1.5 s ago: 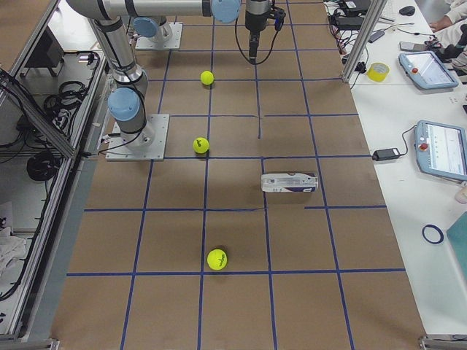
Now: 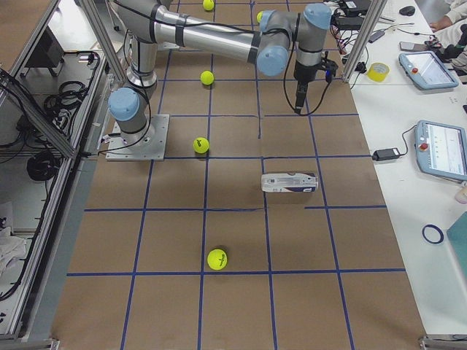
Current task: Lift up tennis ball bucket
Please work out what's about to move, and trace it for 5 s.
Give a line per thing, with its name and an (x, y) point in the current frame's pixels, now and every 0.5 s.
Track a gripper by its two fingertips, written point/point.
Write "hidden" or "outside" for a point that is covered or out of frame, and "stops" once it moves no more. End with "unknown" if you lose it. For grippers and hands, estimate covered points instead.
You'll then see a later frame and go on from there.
clear tennis ball can with white label: (290, 182) (290, 182) (290, 182) (290, 182) (290, 182) (290, 182) (292, 165) (294, 147) (296, 126) (295, 105) (291, 90)
left gripper: (298, 114)/(298, 109) (304, 141)/(304, 135) (310, 168)/(310, 161) (315, 190)/(314, 182) (316, 191)/(314, 183) (316, 192)/(314, 184) (318, 170)/(316, 163) (321, 147)/(318, 141) (319, 119)/(316, 115) (310, 91)/(306, 87) (296, 73)/(290, 72)

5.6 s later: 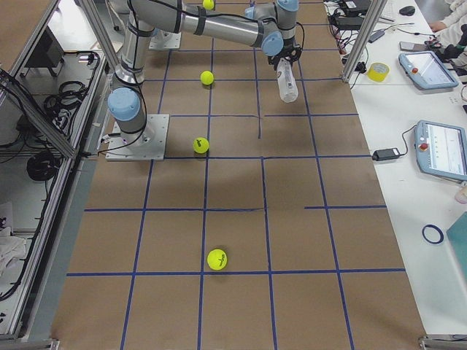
clear tennis ball can with white label: (287, 80) (276, 73) (265, 67) (262, 68) stops
left gripper: (287, 63)/(280, 63) (278, 56)/(272, 57) (270, 52)/(264, 51) (267, 53)/(260, 52) (265, 53)/(257, 53) (279, 53)/(273, 53) (294, 53)/(289, 53) (303, 63)/(298, 64) (311, 75)/(306, 77) (300, 74)/(296, 74) (288, 71)/(285, 69)

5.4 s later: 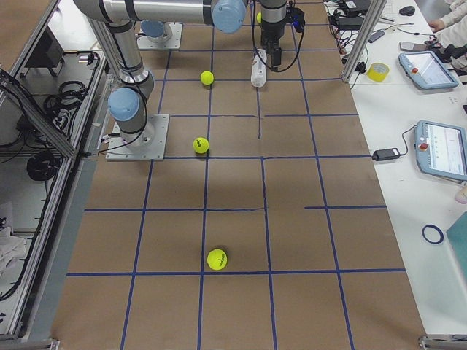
clear tennis ball can with white label: (258, 68) (259, 67) (261, 64) (267, 53) (272, 46) (276, 46) (279, 46) (282, 47) stops
left gripper: (277, 68)/(274, 64) (269, 58)/(267, 54) (262, 51)/(261, 47) (258, 51)/(258, 47) stops
right gripper: outside outside (264, 47)/(267, 46) (270, 35)/(273, 35) (275, 28)/(278, 28) (278, 31)/(281, 29) (281, 33)/(284, 31) (283, 35)/(286, 34) (283, 36)/(286, 35) (282, 33)/(285, 33) outside

